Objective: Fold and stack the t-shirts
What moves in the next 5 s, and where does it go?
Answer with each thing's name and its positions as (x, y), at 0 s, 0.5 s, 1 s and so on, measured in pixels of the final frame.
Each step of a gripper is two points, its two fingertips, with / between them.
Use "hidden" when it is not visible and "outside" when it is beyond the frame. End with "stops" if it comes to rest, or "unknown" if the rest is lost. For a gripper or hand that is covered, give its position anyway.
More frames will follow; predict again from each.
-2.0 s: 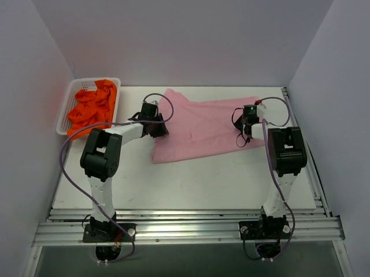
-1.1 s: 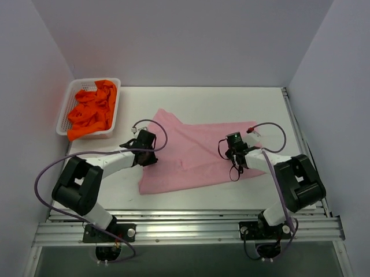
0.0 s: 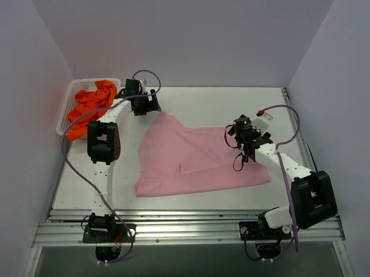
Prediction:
pink t-shirt: (197, 159) (197, 159) (197, 159) (197, 159) (197, 159) (197, 159) (197, 158) (197, 157) (200, 154) (202, 157) (202, 163)
robot's left gripper: (147, 113)/(160, 109) (153, 117)/(166, 113) (160, 119)/(172, 116) (165, 119)/(165, 119) (165, 119)/(165, 119) (165, 119)/(165, 119) (165, 119)/(165, 119) (162, 118)/(162, 118) (160, 111)/(160, 111) (158, 129)/(158, 129) (146, 160)/(165, 161)
robot's right gripper: (236, 131)/(253, 142) (241, 131)/(256, 143) (245, 131)/(261, 144) (252, 131)/(266, 144) (257, 127)/(270, 138) (253, 122)/(263, 132) (256, 126)/(257, 127) (255, 124)/(256, 125) (258, 116)/(259, 117) (261, 123)/(262, 124) (262, 140)/(276, 154)

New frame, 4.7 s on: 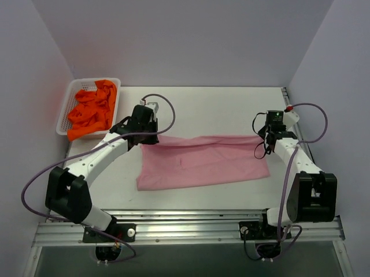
robot's left gripper: (157, 140)/(157, 140) (139, 163)/(158, 162) (151, 156)/(168, 153) (149, 156)/(163, 152) (149, 157)/(162, 153) (150, 158)/(161, 155) (156, 156)/(156, 156) (153, 156)/(153, 156) (153, 159)/(153, 159) (152, 161)/(154, 160) (150, 163)/(155, 162)
robot's right gripper: (265, 134)/(266, 134) (264, 140)/(278, 157) (254, 129)/(269, 143) (250, 131)/(265, 144) stops

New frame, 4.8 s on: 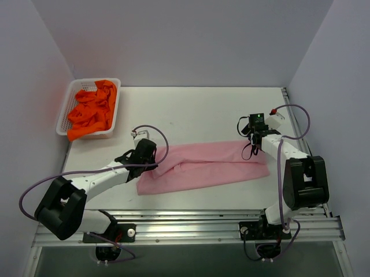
robot's left gripper: (152, 163)/(154, 163) (151, 163)/(154, 163) (147, 164)/(162, 162) (147, 166)/(159, 163) (148, 167)/(159, 164) (152, 165)/(159, 163) (156, 164)/(156, 164) (156, 165)/(156, 165) (159, 189)/(169, 190) (159, 180)/(178, 180) (155, 166)/(172, 164)
robot's right gripper: (250, 133)/(264, 144) (250, 133)/(264, 144) (250, 133)/(263, 144) (249, 132)/(263, 143) (249, 133)/(262, 144) (248, 134)/(262, 145) (249, 134)/(262, 145) (249, 135)/(261, 145) (248, 136)/(261, 146) stops

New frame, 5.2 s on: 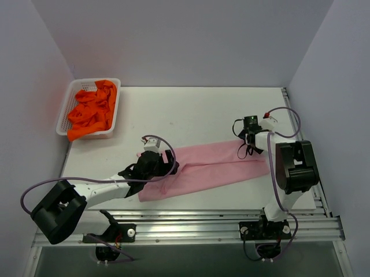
pink t-shirt: (201, 170) (201, 170) (201, 170) (202, 170) (201, 170) (209, 165) (212, 162) (206, 157) (190, 160) (184, 160) (183, 159)
robot's left gripper: (162, 164)/(178, 164) (170, 167)/(184, 167) (177, 172)/(190, 174) (181, 185)/(195, 189) (161, 170)/(170, 169) (172, 165)/(174, 164) (173, 162)/(175, 162) (168, 154)/(169, 154) (169, 123)/(170, 123) (156, 118)/(156, 118) (151, 158)/(151, 158)
robot's right gripper: (246, 138)/(259, 148) (246, 138)/(259, 147) (246, 137)/(258, 147) (247, 137)/(259, 147) (246, 138)/(251, 142) (250, 141)/(258, 147) (257, 133)/(260, 136) (245, 143)/(246, 144) (233, 150)/(234, 150) (226, 153)/(227, 153) (224, 149)/(225, 149)

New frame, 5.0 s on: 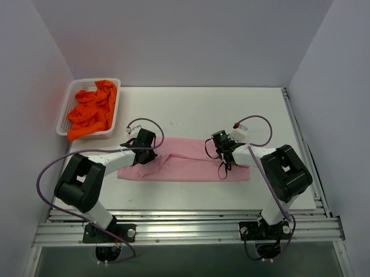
pink t-shirt: (183, 159) (187, 154) (177, 152) (163, 157) (156, 170) stops
robot's left gripper: (152, 158)/(152, 158) (158, 139)/(158, 139) (169, 116)/(169, 116) (174, 109)/(174, 109) (157, 93)/(164, 91) (134, 120)/(141, 117) (127, 127)/(133, 124) (120, 133)/(125, 129) (122, 134)/(126, 130) stops
robot's right gripper: (224, 149)/(226, 150) (224, 155)/(225, 155) (192, 156)/(193, 156) (178, 164)/(179, 164) (159, 158)/(182, 161) (160, 131)/(162, 131) (160, 114)/(161, 114) (164, 119)/(165, 119) (174, 109)/(187, 114) (163, 114)/(177, 117) (163, 116)/(169, 117)

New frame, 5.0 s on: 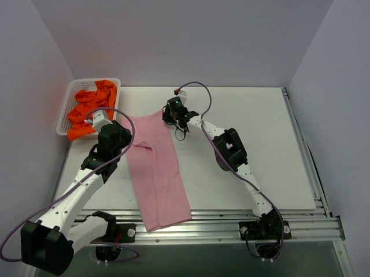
pink t-shirt: (156, 170) (156, 170) (170, 149) (178, 138) (178, 138) (178, 138) (178, 138) (178, 138) (179, 138) (181, 137) (184, 137)
robot's left gripper: (123, 133)/(128, 130) (123, 133)/(128, 130) (125, 134)/(130, 131) (130, 135)/(134, 132) (128, 133)/(132, 130) (133, 157)/(137, 154) (145, 174)/(156, 169) (143, 185)/(153, 180) (149, 178)/(152, 177) (158, 178)/(158, 178) (165, 179)/(165, 179)
robot's right gripper: (163, 117)/(167, 118) (165, 116)/(166, 117) (197, 100)/(198, 100) (190, 93)/(198, 97) (200, 91)/(216, 97) (198, 117)/(216, 124) (182, 156)/(202, 160) (187, 166)/(206, 171) (188, 170)/(207, 175) (191, 181)/(203, 184) (195, 183)/(201, 185)

